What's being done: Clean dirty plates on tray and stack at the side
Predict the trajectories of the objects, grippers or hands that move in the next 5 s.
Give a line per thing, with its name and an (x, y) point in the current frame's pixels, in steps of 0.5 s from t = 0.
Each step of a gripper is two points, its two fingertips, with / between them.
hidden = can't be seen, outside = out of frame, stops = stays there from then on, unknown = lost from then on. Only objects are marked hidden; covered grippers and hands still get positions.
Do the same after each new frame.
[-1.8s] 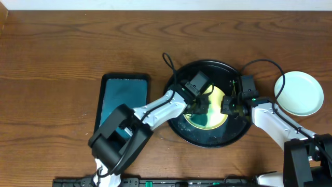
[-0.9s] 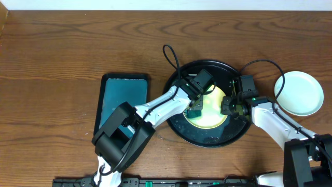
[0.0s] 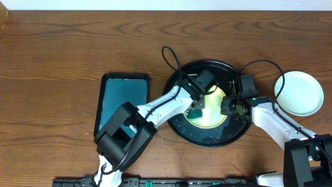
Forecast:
yellow plate: (205, 105) (204, 105) (203, 105) (204, 105) (204, 105) (204, 105) (206, 100) (209, 88) (213, 82) (215, 81) (213, 84)
green sponge: (195, 108) (177, 105) (142, 108) (132, 110) stops
left gripper: (190, 105)/(200, 107) (173, 102)/(185, 104) (136, 104)/(147, 106) (120, 107)/(139, 106) stops
right gripper: (221, 105)/(227, 106) (220, 105)/(227, 106) (220, 106)/(227, 106) (224, 107)/(229, 108) (225, 106)/(230, 107) (223, 103)/(230, 104) (224, 101)/(230, 101) (223, 94)/(228, 92) (224, 88)/(229, 85) (225, 86)/(230, 82) (224, 88)/(230, 85)

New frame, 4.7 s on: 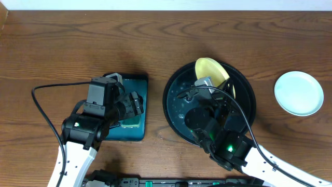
yellow plate: (215, 82) (212, 86) (209, 90) (205, 94) (265, 78) (302, 88) (299, 94) stops
right gripper: (225, 86)/(231, 82) (223, 90)/(229, 87) (221, 94)/(227, 93) (218, 98)/(225, 98) (281, 92)/(286, 96) (305, 97)/(312, 99) (281, 90)/(294, 80) (233, 114)/(237, 94) (227, 111)/(255, 97) (226, 116)/(256, 105) (226, 115)/(256, 104)

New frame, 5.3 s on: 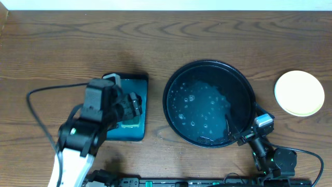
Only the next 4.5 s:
left gripper: (117, 105)/(139, 104) (87, 106)/(110, 99) (93, 108)/(113, 102) stops

